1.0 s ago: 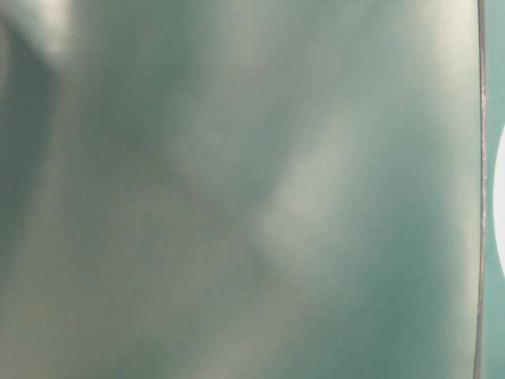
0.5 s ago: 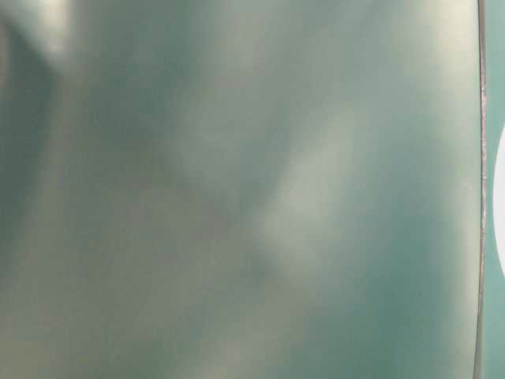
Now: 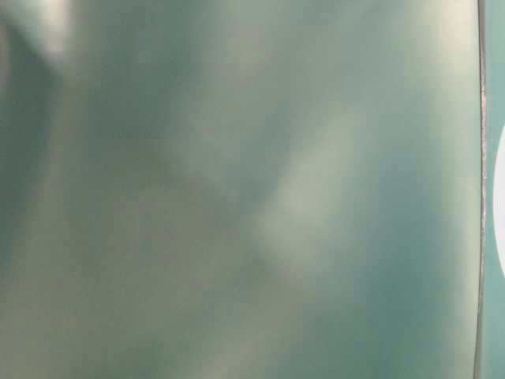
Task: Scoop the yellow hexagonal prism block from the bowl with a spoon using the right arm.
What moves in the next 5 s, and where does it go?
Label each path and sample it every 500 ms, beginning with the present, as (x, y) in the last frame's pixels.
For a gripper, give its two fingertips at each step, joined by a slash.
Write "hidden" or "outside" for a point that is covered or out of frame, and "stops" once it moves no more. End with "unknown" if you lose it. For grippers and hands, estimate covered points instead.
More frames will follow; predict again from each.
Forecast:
red plastic spoon: hidden hidden hidden hidden hidden hidden hidden hidden hidden (499, 104) (501, 125)
robot's right gripper: outside outside outside outside outside outside outside outside/(452, 9) (437, 74)/(431, 80) (497, 90)/(485, 95) outside

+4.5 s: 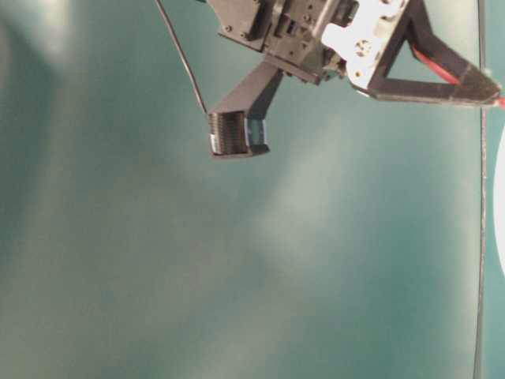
red plastic spoon: (499, 103) (501, 124) (503, 146) (503, 156) hidden hidden hidden (503, 120) (503, 149) (503, 178) (481, 192)
robot's right gripper: (496, 90)/(484, 95) outside outside/(495, 158) (498, 175)/(489, 168) (401, 118)/(408, 112) (472, 82)/(471, 78) outside outside outside/(503, 163) (495, 201)/(490, 185) (472, 192)/(470, 177)

